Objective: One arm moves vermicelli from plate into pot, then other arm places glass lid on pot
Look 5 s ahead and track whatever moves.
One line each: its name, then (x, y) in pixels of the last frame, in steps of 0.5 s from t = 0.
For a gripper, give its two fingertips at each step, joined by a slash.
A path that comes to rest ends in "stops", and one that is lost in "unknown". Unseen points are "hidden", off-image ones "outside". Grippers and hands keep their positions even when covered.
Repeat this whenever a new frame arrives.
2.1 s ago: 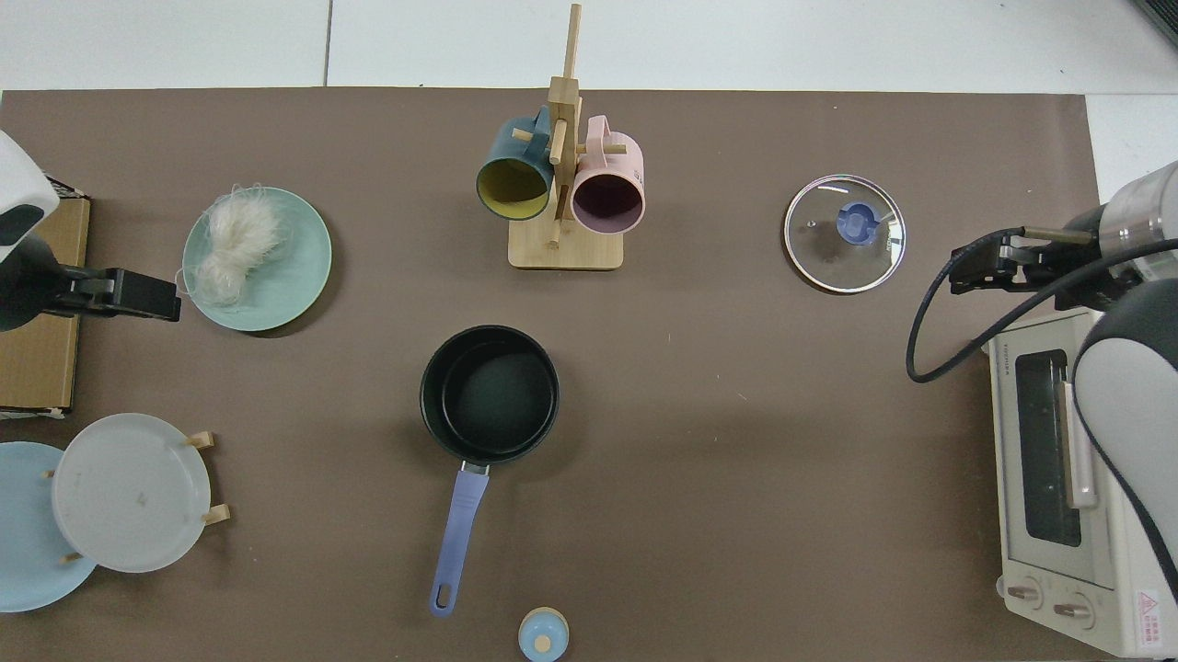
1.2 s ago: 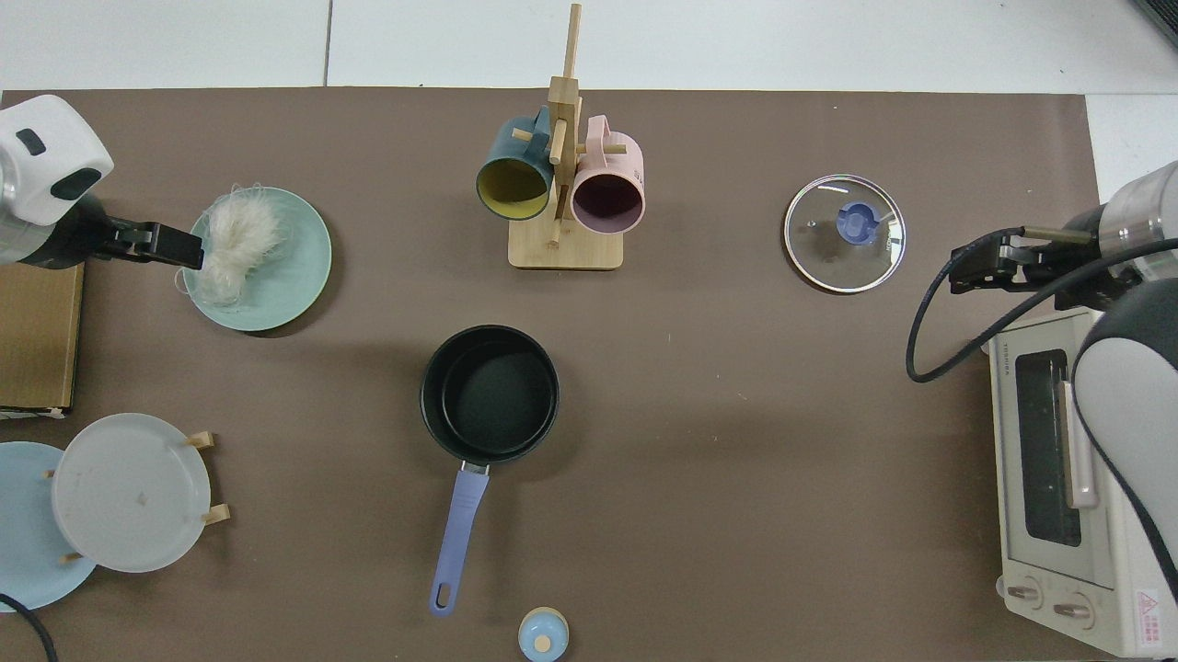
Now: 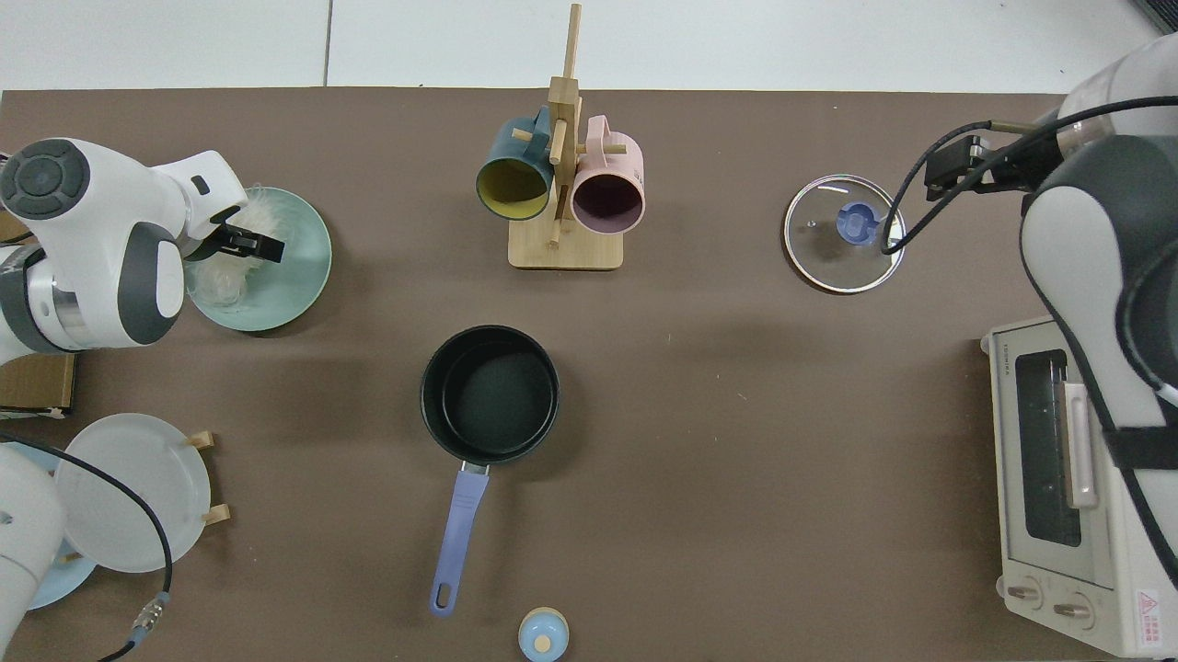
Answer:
white vermicelli bundle: (232, 246) (232, 246) (227, 246) (209, 246) (167, 249) (188, 275) (333, 321) (475, 386) (491, 398) stops
glass lid with blue knob: (843, 234) (843, 234) (843, 234) (843, 234) (843, 234) (843, 234) (843, 234) (843, 234) (844, 231) (856, 220) (881, 217)
robot's left gripper: (272, 253)/(206, 238) (280, 262)/(225, 248) (264, 258)/(236, 251) (243, 248)/(215, 241) (210, 257)/(178, 249) (165, 285)/(127, 275) (353, 313)/(315, 310) (502, 374)/(469, 373) (517, 399)/(489, 398) (520, 408)/(493, 407) (515, 396)/(489, 397)
robot's right gripper: (1031, 208)/(941, 193) (945, 177)/(871, 167) (916, 204)/(847, 196) (905, 221)/(839, 213) (895, 224)/(831, 216) (890, 225)/(831, 219) (888, 227)/(832, 221) (881, 228)/(837, 224) (880, 226)/(837, 222) (891, 213)/(845, 209) (926, 210)/(874, 207)

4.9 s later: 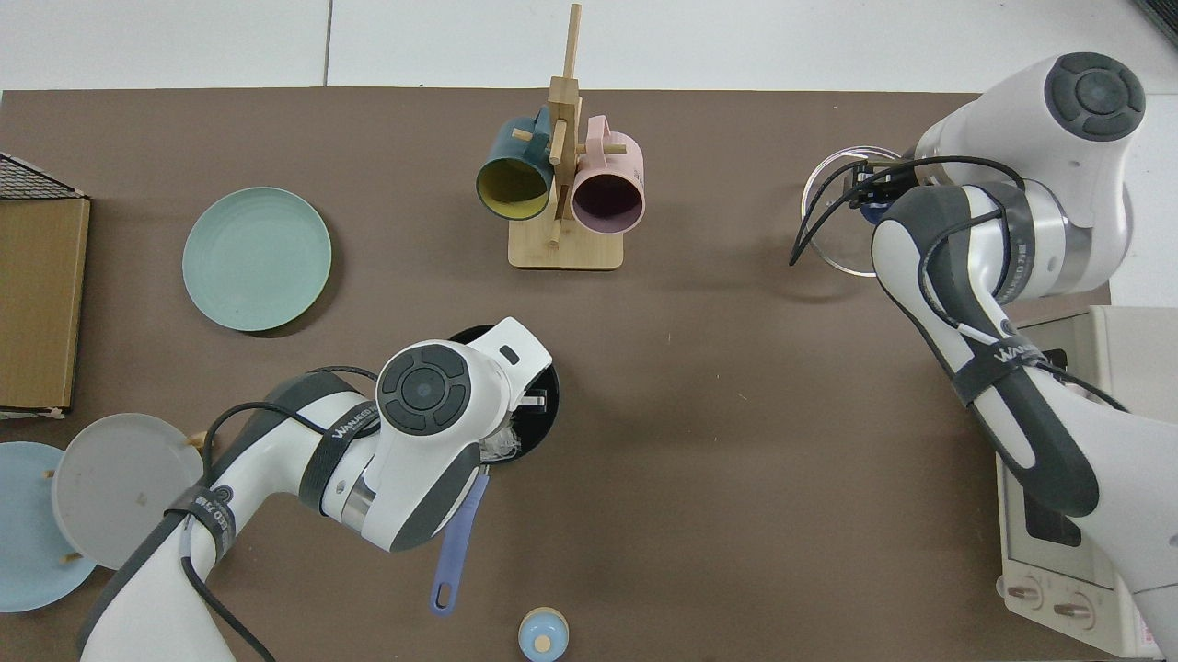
glass lid with blue knob: (867, 211) (915, 230) (926, 246) (751, 287) (653, 326) (552, 373) (503, 389) (494, 388) stops
robot's left gripper: (517, 401)/(490, 401) (526, 395)/(475, 397) (498, 370)/(415, 378) (289, 316)/(206, 309) (183, 307)/(93, 292) (182, 303)/(80, 288) (175, 301)/(72, 294) stops
robot's right gripper: (912, 206)/(864, 202) (967, 221)/(910, 217) (985, 238)/(924, 233) (787, 287)/(727, 278) (612, 355)/(556, 344) (542, 388)/(490, 380) (518, 394)/(469, 388) stops

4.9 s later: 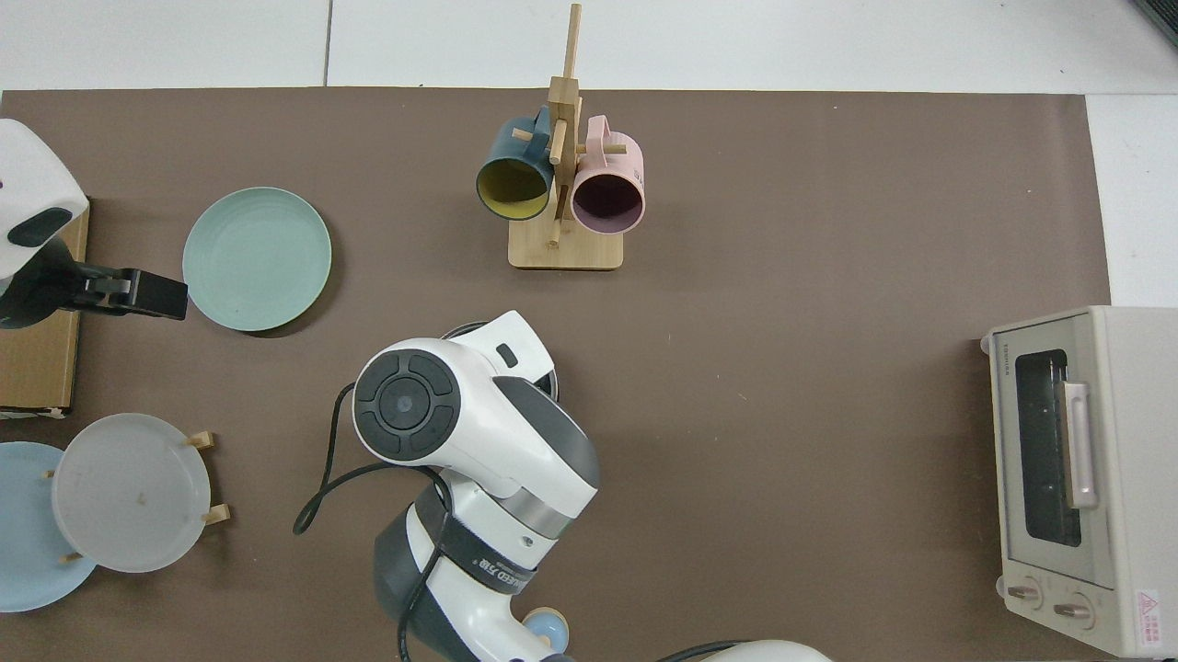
robot's right gripper: (512, 392)/(463, 384) (511, 391)/(462, 383) (530, 388)/(457, 375) (559, 371)/(483, 354) (627, 330)/(545, 306) (714, 297)/(627, 276) (807, 272)/(716, 254) (985, 256)/(888, 247) (1042, 292)/(943, 284) (1061, 311)/(963, 300) (1061, 306)/(962, 296)

